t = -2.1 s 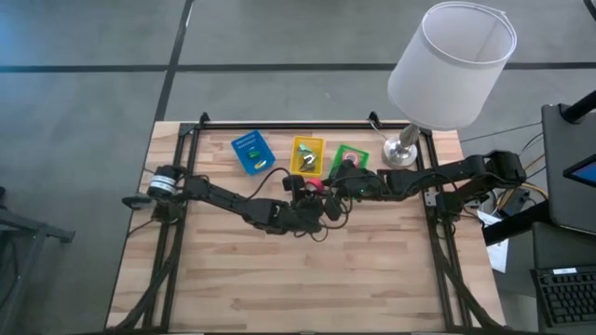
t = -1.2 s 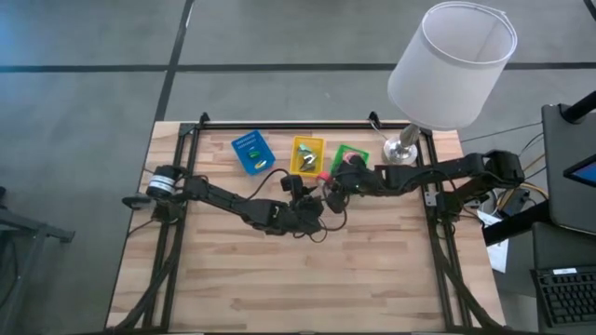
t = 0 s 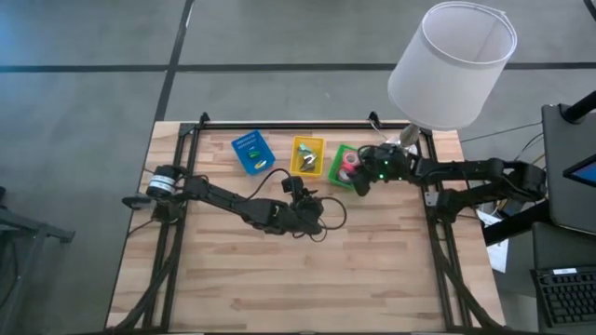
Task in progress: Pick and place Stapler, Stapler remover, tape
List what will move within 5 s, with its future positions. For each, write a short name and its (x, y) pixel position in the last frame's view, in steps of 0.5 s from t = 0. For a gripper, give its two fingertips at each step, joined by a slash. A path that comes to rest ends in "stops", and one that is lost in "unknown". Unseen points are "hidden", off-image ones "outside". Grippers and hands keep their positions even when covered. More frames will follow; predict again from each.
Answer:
robot's left gripper: (316, 189)/(320, 198) (316, 189)/(320, 198) (316, 189)/(320, 198) (316, 189)/(320, 198) (316, 189)/(320, 197) (316, 188)/(320, 197) (316, 189)/(320, 197) (298, 190)/(303, 200) (262, 194)/(265, 204) (240, 188)/(242, 199) (227, 196)/(226, 207)
robot's right gripper: (347, 174)/(350, 170) (347, 178)/(350, 174) (355, 173)/(359, 168) (355, 172)/(357, 169) (349, 176)/(349, 175) (350, 175)/(351, 174) (348, 177)/(351, 173) (357, 177)/(360, 172) (369, 190)/(369, 184) (368, 190)/(369, 186) (376, 194)/(375, 190)

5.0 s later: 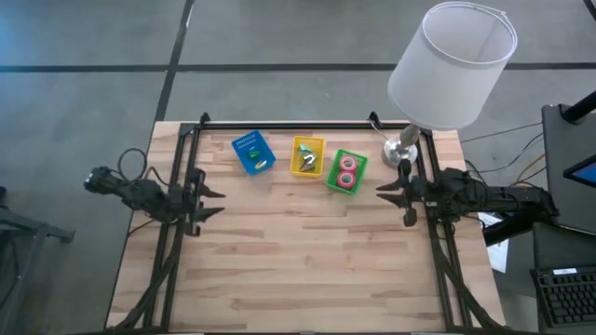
robot's left gripper: (227, 196)/(226, 207) (232, 195)/(233, 205) (234, 181)/(236, 191) (233, 174)/(235, 183) stops

